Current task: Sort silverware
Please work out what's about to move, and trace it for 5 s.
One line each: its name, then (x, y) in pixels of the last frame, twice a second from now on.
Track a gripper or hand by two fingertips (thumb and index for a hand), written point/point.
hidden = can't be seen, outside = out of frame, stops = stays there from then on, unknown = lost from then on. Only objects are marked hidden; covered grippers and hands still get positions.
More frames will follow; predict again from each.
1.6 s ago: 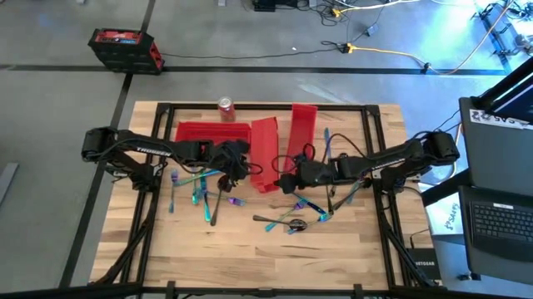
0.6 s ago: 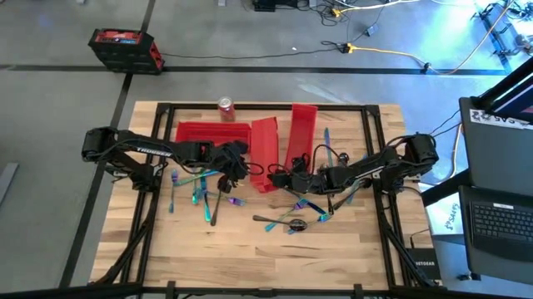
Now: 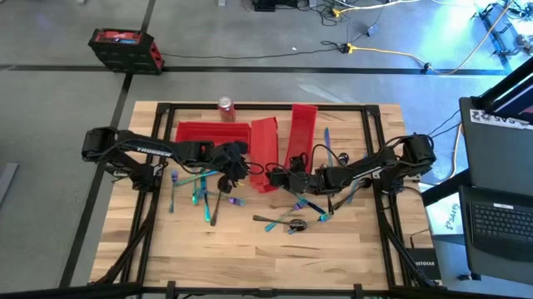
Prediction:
red plastic tray: (212, 137) (210, 137) (208, 137) (208, 137) (208, 137) (207, 137) (205, 138) (202, 137) stops
red plastic tray: (265, 154) (264, 151) (264, 147) (262, 141) (269, 133) (269, 136) (269, 139) stops
robot's left gripper: (250, 169)/(249, 173) (255, 165)/(254, 170) (257, 163)/(255, 168) (253, 160)/(253, 163) (253, 158)/(253, 162) (250, 157)/(249, 161) (251, 145)/(251, 148) (252, 147)/(252, 150) (252, 147)/(252, 150) (252, 148)/(252, 151) (248, 138)/(248, 140)
robot's right gripper: (266, 173)/(271, 174) (269, 174)/(269, 174) (271, 170)/(271, 170) (268, 163)/(268, 163) (275, 143)/(275, 143) (271, 141)/(271, 141) (271, 141)/(271, 141) (264, 152)/(264, 152) (269, 155)/(269, 155) (267, 158)/(268, 158) (265, 156)/(272, 153)

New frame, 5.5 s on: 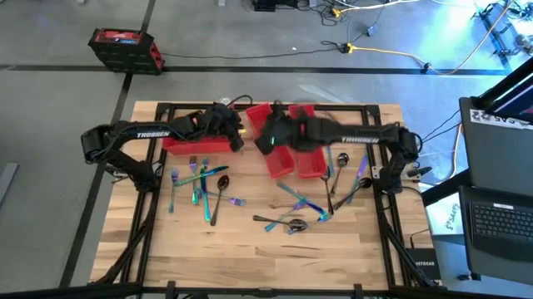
human hand: outside outside (296, 291)/(297, 282) (295, 289)/(291, 278) (301, 291)/(296, 280) (306, 293)/(302, 283) outside outside outside outside outside
robot's left gripper: (243, 127)/(244, 129) (245, 128)/(246, 130) (244, 127)/(245, 129) (244, 127)/(245, 129) (244, 127)/(245, 129) (244, 127)/(245, 129) (243, 128)/(245, 130) (246, 133)/(247, 135) (248, 136)/(249, 138) stops
robot's right gripper: (271, 124)/(275, 121) (268, 112)/(268, 112) (260, 121)/(260, 121) (267, 116)/(267, 116) (275, 117)/(275, 117) (281, 117)/(281, 117) (293, 117)/(293, 117) (332, 134)/(332, 134) (325, 155)/(325, 155) (330, 152)/(330, 152) (326, 159)/(326, 159)

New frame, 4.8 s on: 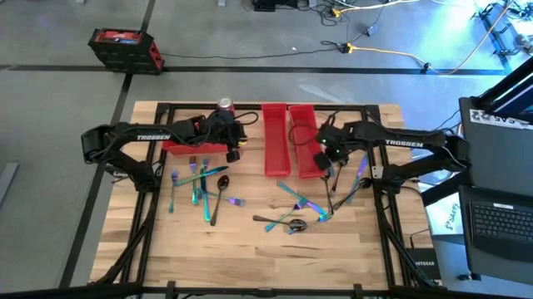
robot's left gripper: (247, 137)/(247, 140) (247, 138)/(247, 140) (253, 156)/(252, 158) (260, 188)/(260, 188) (267, 213)/(267, 213) (264, 223)/(264, 223) (265, 218)/(265, 218) stops
robot's right gripper: (330, 157)/(330, 157) (319, 161)/(319, 161) (330, 160)/(331, 159) (316, 175)/(323, 170) (314, 214)/(319, 208) (312, 228)/(316, 223) (308, 227)/(313, 225) (305, 224)/(310, 223) (302, 227)/(307, 226) (299, 226)/(304, 225) (298, 224)/(302, 224)

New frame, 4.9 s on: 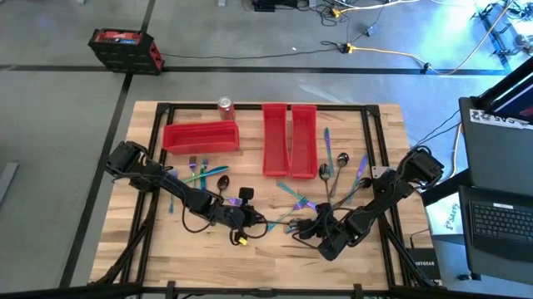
black spoon: (281, 223) (281, 223) (278, 221) (278, 221) (284, 216) (293, 211) (293, 210) (292, 208) stops
robot's left gripper: (264, 217)/(264, 217) (264, 217)/(264, 217) (265, 217)/(265, 218) (272, 213)/(273, 223) (269, 223)/(270, 237) (266, 227)/(266, 240) (267, 217)/(269, 229) (270, 213)/(273, 225) (269, 207)/(274, 217) (270, 207)/(276, 217) (274, 211)/(278, 221)
robot's right gripper: (298, 224)/(302, 223) (298, 224)/(301, 223) (301, 221)/(301, 221) (301, 222)/(301, 222) (308, 213)/(308, 213) (318, 205)/(318, 205) (316, 204)/(316, 204) (316, 203)/(316, 203) (315, 199)/(315, 199) stops

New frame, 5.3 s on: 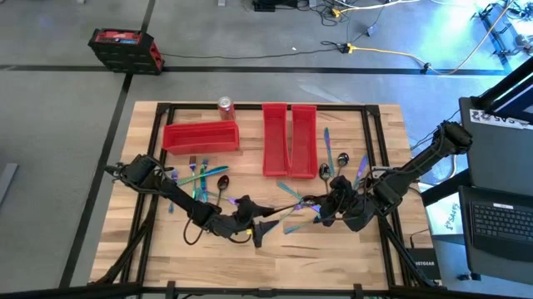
black spoon: (291, 206) (291, 206) (290, 206) (290, 207) (290, 207) (290, 207) (290, 202) (292, 194) (291, 182) (289, 163) (288, 144)
robot's left gripper: (274, 211)/(279, 222) (275, 211)/(279, 221) (277, 212)/(279, 216) (279, 214)/(279, 214) (279, 213)/(279, 213) (278, 213)/(278, 213) (278, 212)/(278, 212) (278, 211)/(278, 211) (278, 195)/(278, 195) (278, 176)/(278, 176) (277, 159)/(277, 159)
robot's right gripper: (314, 199)/(314, 199) (314, 198)/(314, 198) (313, 198)/(313, 198) (312, 198)/(313, 198) (312, 200)/(313, 199) (313, 201)/(314, 200) (315, 199)/(318, 193) (319, 185)/(324, 178) (320, 184)/(324, 177) (319, 182)/(323, 176) (321, 176)/(325, 169)

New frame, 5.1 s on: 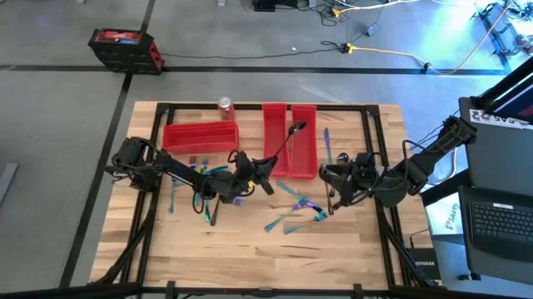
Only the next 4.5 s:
black spoon: (287, 140) (277, 119) (270, 103) (276, 114) (275, 128) (276, 136) (276, 139) (274, 144) stops
robot's left gripper: (277, 157)/(277, 157) (267, 134)/(267, 134) (266, 120)/(266, 120) (275, 126)/(275, 126) (273, 137)/(273, 137) (274, 140)/(274, 140) (275, 142)/(275, 142) (271, 144)/(274, 144) (274, 150)/(284, 152) (276, 172)/(283, 179)
robot's right gripper: (321, 174)/(325, 167) (323, 169)/(328, 162) (330, 163)/(335, 155) (330, 165)/(335, 156) (330, 165)/(335, 157) (330, 168)/(334, 160) (330, 170)/(333, 161) (329, 182)/(331, 172) (329, 182)/(332, 171) (321, 188)/(325, 177)

